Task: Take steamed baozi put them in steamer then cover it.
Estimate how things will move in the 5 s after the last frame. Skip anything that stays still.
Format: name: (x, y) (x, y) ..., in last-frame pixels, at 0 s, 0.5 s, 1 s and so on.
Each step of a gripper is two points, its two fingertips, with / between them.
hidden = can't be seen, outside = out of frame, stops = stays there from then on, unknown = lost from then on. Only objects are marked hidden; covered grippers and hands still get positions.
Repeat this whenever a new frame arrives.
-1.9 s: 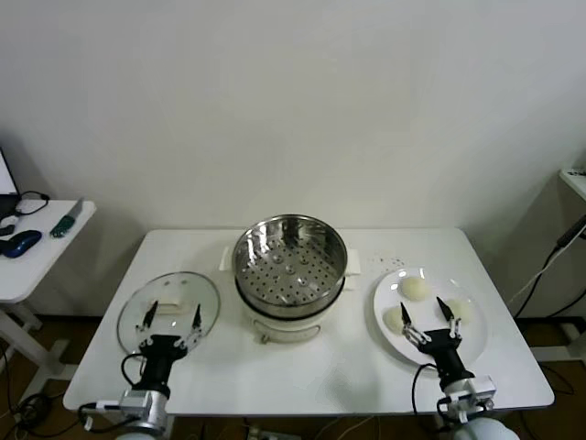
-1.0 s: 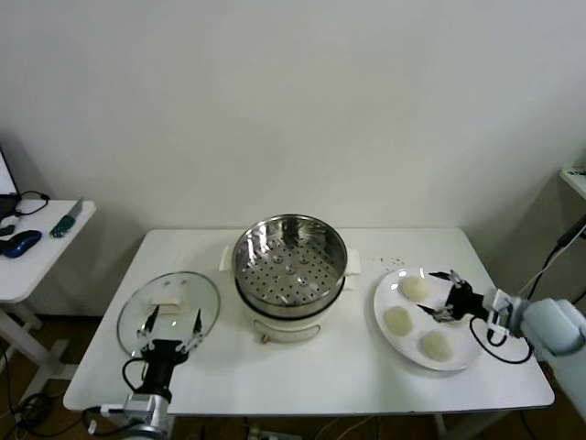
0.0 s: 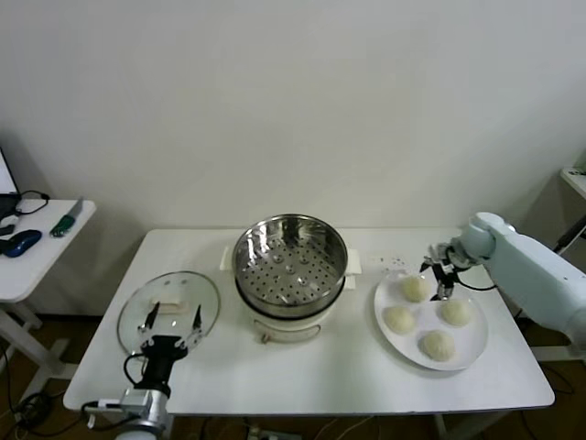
white baozi: (414, 289) (413, 289) (406, 272) (400, 256) (374, 221) (319, 210) (294, 230) (291, 237) (291, 240) stops
robot's left gripper: (158, 301)/(198, 303) (152, 307)/(192, 309) (149, 311)/(190, 312) (145, 315)/(186, 315) (145, 323)/(186, 324) (144, 329)/(185, 331) (146, 327)/(187, 330) (144, 328)/(185, 331) (145, 329)/(186, 332) (147, 326)/(188, 330) (151, 324)/(193, 329)
robot's right gripper: (422, 273)/(432, 302) (415, 276)/(426, 303) (415, 277)/(424, 300) (406, 255)/(419, 278) (364, 207)/(387, 224) (303, 202)/(331, 209) (281, 228)/(309, 231) (278, 243)/(309, 245) (279, 234)/(311, 237) (312, 210)/(339, 232) (386, 239)/(396, 271)

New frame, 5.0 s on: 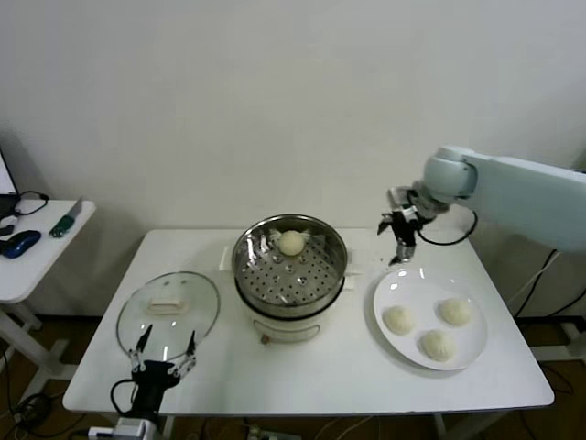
white baozi: (399, 320) (399, 320) (399, 320) (399, 319) (393, 277) (358, 226) (296, 225) (271, 256) (265, 269) stops
robot's right gripper: (386, 239)/(396, 271) (405, 286)/(412, 317) (402, 305)/(408, 335) (401, 310)/(406, 335) (397, 270)/(401, 294) (359, 209)/(361, 233) (293, 217)/(296, 241) (271, 247)/(273, 271) (268, 254)/(272, 283) (298, 236)/(304, 265) (386, 248)/(396, 280)

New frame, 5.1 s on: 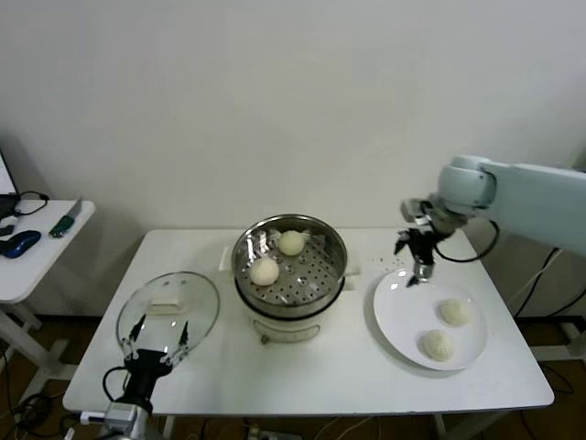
white baozi: (439, 345) (439, 345) (438, 345) (437, 342) (426, 316) (394, 259) (337, 239) (303, 270) (296, 289) stops
robot's left gripper: (144, 314)/(185, 320) (137, 314)/(179, 319) (134, 318)/(176, 323) (135, 319)/(176, 323) (136, 319)/(177, 324) (143, 321)/(184, 327) (145, 321)/(186, 328) (142, 328)/(183, 334) (146, 330)/(186, 336) (144, 330)/(185, 336) (141, 329)/(181, 335)
robot's right gripper: (402, 257)/(412, 290) (440, 310)/(452, 345) (442, 329)/(454, 362) (437, 332)/(446, 360) (427, 315)/(441, 341) (387, 240)/(411, 260) (322, 234)/(352, 242) (291, 272)/(320, 272) (284, 291)/(316, 289) (285, 267)/(320, 269) (343, 230)/(368, 254)

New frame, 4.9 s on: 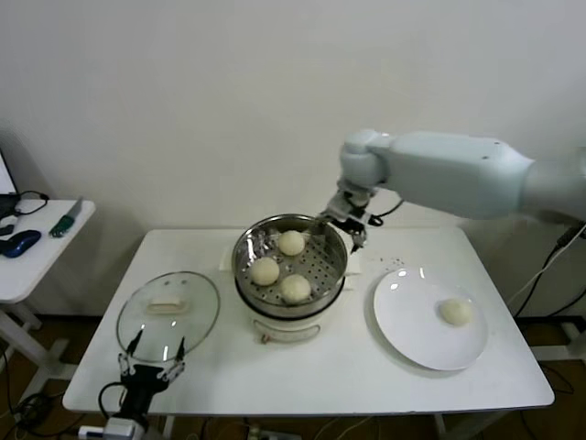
white baozi: (456, 312) (456, 312) (456, 312) (454, 312) (453, 310) (446, 292) (401, 244) (341, 228) (320, 241) (313, 258) (316, 261)
robot's left gripper: (141, 329)/(182, 336) (142, 327)/(184, 334) (140, 334)/(182, 340) (144, 338)/(185, 344) (141, 337)/(183, 343) (144, 333)/(186, 339) (155, 333)/(196, 339) (167, 337)/(207, 343) stops
robot's right gripper: (327, 234)/(355, 254) (419, 251)/(433, 282) (462, 290)/(472, 321) (459, 295)/(467, 325) (452, 300)/(460, 326) (450, 286)/(457, 311) (398, 228)/(404, 253) (338, 212)/(343, 237) (316, 232)/(321, 256) (313, 247)/(319, 272) (316, 247)/(323, 274)

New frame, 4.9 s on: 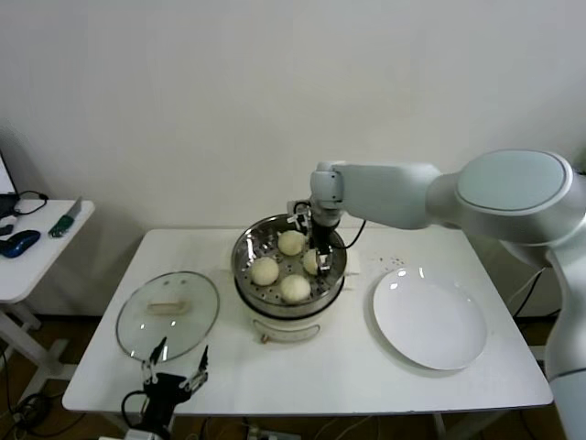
robot's left gripper: (165, 335)/(205, 343) (164, 335)/(204, 342) (154, 318)/(197, 324) (153, 303)/(196, 310) (137, 296)/(179, 306) (145, 291)/(173, 311) (161, 290)/(173, 313) (162, 285)/(166, 307) (165, 276)/(168, 298) (167, 276)/(169, 293) (168, 280)/(168, 284)
robot's right gripper: (316, 248)/(323, 275) (316, 236)/(323, 264) (316, 211)/(320, 243) (331, 201)/(319, 232) (375, 199)/(349, 220) (430, 240)/(398, 249) (456, 268)/(422, 274) (465, 279)/(430, 285) (468, 288)/(433, 294) (466, 294)/(431, 300) (464, 297)/(429, 302)

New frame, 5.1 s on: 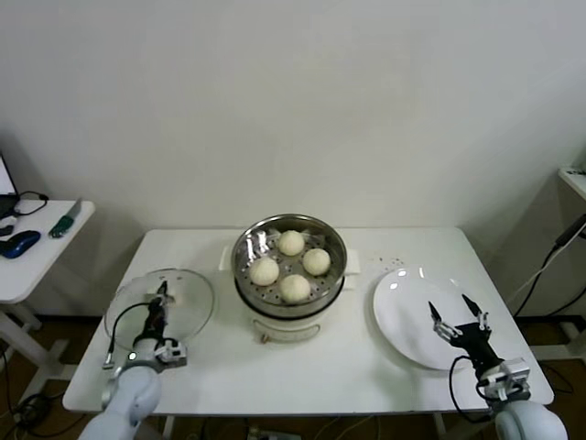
glass lid with white handle: (159, 311) (144, 299) (137, 277) (190, 259) (257, 249) (274, 254) (287, 258) stops
robot's left gripper: (166, 281)/(167, 283) (148, 269)/(149, 271) (138, 243)/(139, 245) (186, 224)/(187, 227) (255, 213)/(256, 216) (284, 219)/(284, 222) (291, 221)/(292, 224) (293, 225)/(293, 228) (293, 226)/(293, 229) (293, 227)/(293, 230) (285, 220)/(288, 239)
robot's right gripper: (464, 297)/(429, 303) (464, 292)/(430, 299) (460, 283)/(426, 291) (455, 276)/(422, 284) (459, 278)/(426, 286) (463, 281)/(429, 289) (461, 282)/(428, 291) (460, 284)/(426, 292) stops

